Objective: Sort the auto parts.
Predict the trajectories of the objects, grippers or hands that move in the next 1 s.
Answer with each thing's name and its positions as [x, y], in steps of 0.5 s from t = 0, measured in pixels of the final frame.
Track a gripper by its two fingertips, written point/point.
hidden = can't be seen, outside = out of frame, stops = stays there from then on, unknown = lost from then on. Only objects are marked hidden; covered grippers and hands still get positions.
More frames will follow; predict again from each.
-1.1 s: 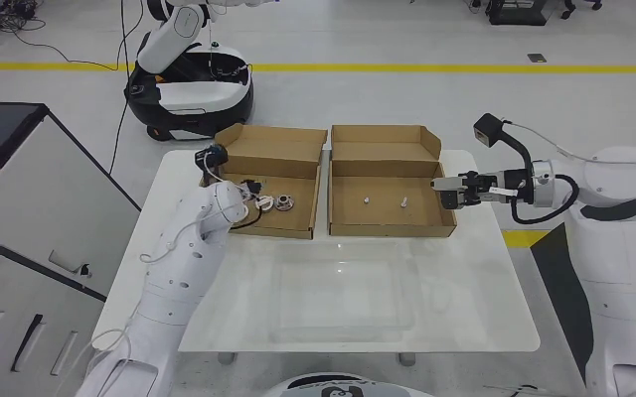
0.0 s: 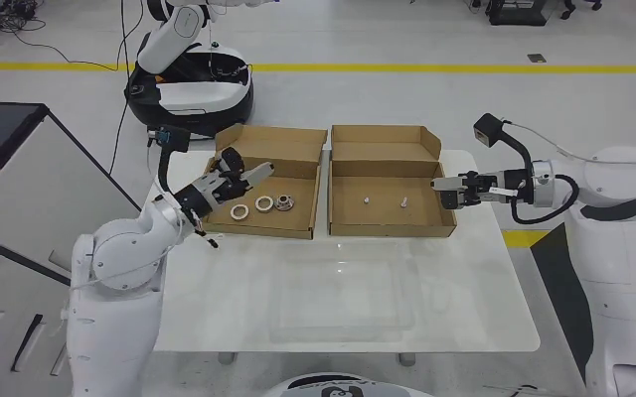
robot's left gripper: [239, 158]/[274, 169] [222, 161]/[254, 173] [222, 161]/[254, 173]

